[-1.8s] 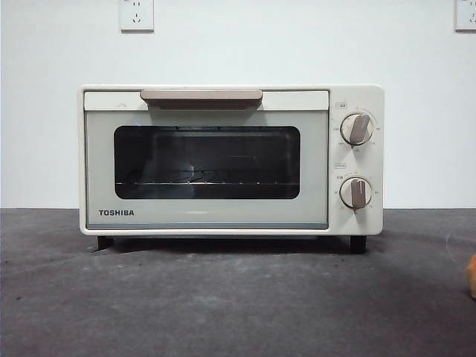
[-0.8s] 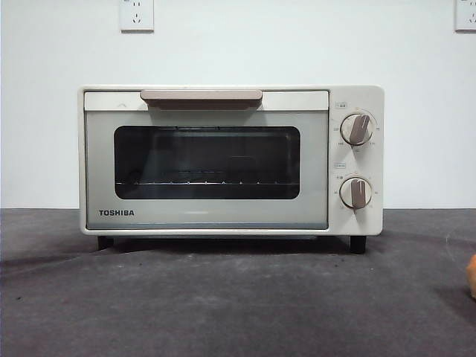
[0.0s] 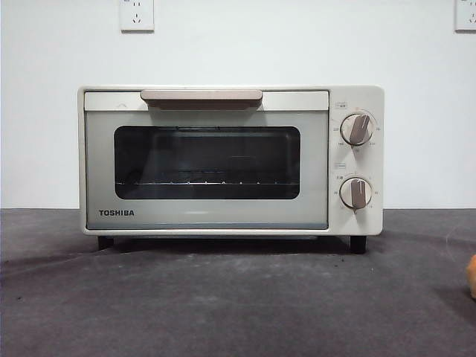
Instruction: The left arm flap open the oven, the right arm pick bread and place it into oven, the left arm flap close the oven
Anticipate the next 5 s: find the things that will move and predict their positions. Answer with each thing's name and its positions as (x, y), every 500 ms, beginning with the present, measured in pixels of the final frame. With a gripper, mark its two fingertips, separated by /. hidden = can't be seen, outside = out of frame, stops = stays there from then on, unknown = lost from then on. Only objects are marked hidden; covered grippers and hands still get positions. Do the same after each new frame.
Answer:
golden bread roll: (473, 277) (473, 277) (473, 277) (473, 277) (473, 277) (473, 277) (473, 277) (461, 217) (449, 89) hidden hidden
right gripper: outside outside outside outside outside (473, 262)/(475, 254) (473, 284)/(475, 276) (459, 221)/(474, 214) (441, 87)/(465, 82) outside outside

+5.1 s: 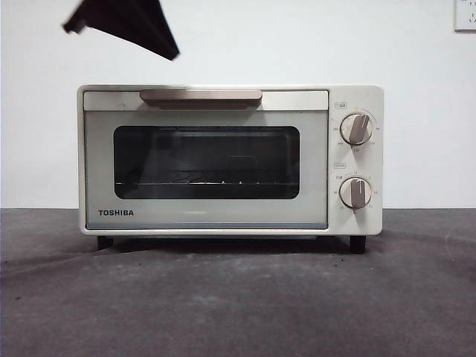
golden bread roll: hidden hidden hidden hidden hidden hidden hidden hidden hidden (306, 64) (283, 111)
oven door with glass window: (207, 159) (207, 159) (207, 159) (206, 159) (204, 162) (198, 182) (194, 200) (193, 238) (193, 247) stops
left gripper: (173, 60)/(178, 54) (190, 91)/(196, 87) (187, 92)/(193, 87) (188, 94)/(195, 90) (190, 110)/(196, 104) (188, 167)/(195, 160) (178, 208)/(186, 200) (174, 233)/(182, 226) (136, 81)/(144, 74) outside outside
right gripper: outside outside outside outside outside outside outside outside outside (284, 39)/(329, 62) (268, 87)/(307, 108)

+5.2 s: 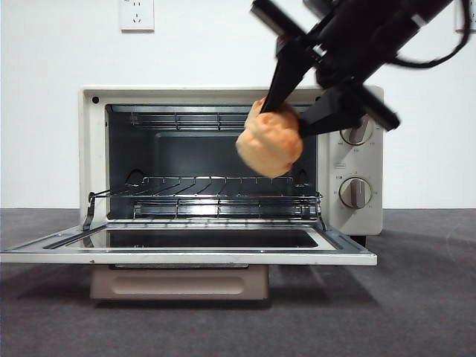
golden bread roll: (270, 140) (251, 154) (253, 157) (253, 165) (243, 173) (243, 173) (243, 173) (243, 173) (243, 168) (243, 160) (243, 160)
oven door with glass window: (193, 248) (193, 248) (193, 248) (193, 248) (193, 248) (193, 248) (193, 248) (193, 248) (195, 228) (197, 194) (204, 164)
left gripper: outside outside outside outside outside outside (25, 96)/(33, 90) outside outside (62, 219)/(64, 214) (93, 149)/(95, 144)
right gripper: (259, 116)/(293, 136) (244, 134)/(273, 151) (242, 139)/(275, 157) (238, 145)/(287, 173) (234, 125)/(291, 156) (239, 63)/(306, 104) outside outside outside outside outside

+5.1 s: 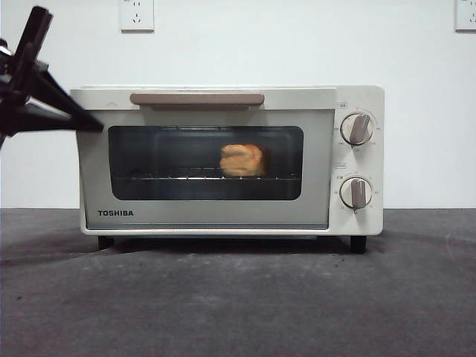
left gripper: (101, 130)/(103, 126) (104, 77)/(106, 73) (94, 26)/(96, 22) outside outside outside outside outside outside outside outside

